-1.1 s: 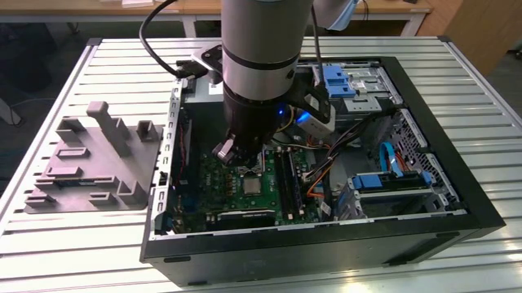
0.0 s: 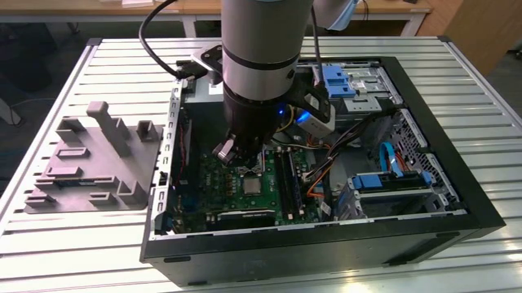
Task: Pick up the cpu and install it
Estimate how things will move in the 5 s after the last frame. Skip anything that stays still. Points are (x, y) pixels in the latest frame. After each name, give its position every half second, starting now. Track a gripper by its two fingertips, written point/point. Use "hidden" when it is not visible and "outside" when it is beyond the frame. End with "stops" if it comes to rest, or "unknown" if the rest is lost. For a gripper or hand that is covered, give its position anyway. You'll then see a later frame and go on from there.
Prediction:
gripper: (252, 168)/(252, 168) (253, 168)/(253, 168) (259, 165)/(259, 166) (261, 160)/(261, 160) (265, 162)/(265, 162) (265, 164)/(265, 164) (267, 161)/(267, 162) (271, 158)/(271, 158) stops

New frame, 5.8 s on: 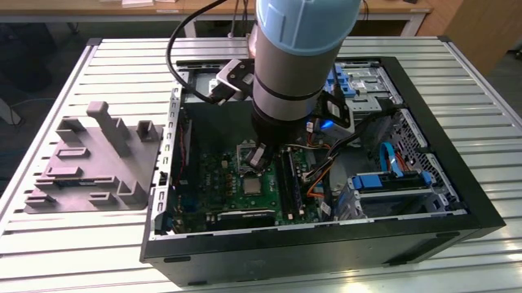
gripper: (273, 161)/(273, 162) (273, 162)/(273, 162) (274, 161)/(274, 161) (276, 159)/(276, 159) (277, 158)/(277, 158) (277, 157)/(276, 158) (276, 152)/(276, 152) stops

